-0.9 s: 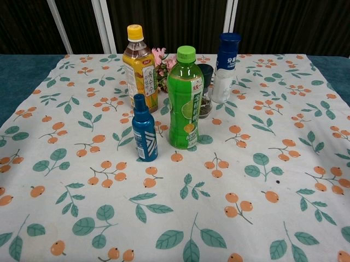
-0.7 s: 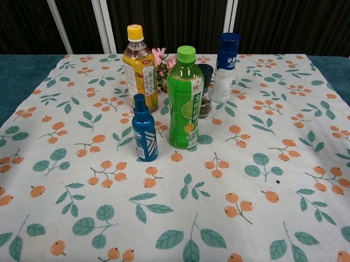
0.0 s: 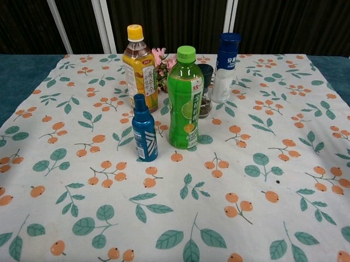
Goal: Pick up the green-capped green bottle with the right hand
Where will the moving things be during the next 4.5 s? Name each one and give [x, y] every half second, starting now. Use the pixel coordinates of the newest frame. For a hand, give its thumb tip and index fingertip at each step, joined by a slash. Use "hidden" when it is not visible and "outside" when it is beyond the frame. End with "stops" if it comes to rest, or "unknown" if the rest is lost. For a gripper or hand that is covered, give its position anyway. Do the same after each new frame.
green bottle with green cap: [185, 100] [185, 100] [185, 100] [185, 100] [185, 100] [184, 101] [182, 101] [185, 99] [205, 81] [226, 57]
right robot hand: outside outside [290, 121]/[272, 60] [244, 119]/[230, 70] [209, 118]/[199, 76] [192, 119]/[186, 79] [179, 117]/[178, 80] [177, 110]/[179, 77] [195, 88]/[199, 58] [217, 62]/[221, 33]

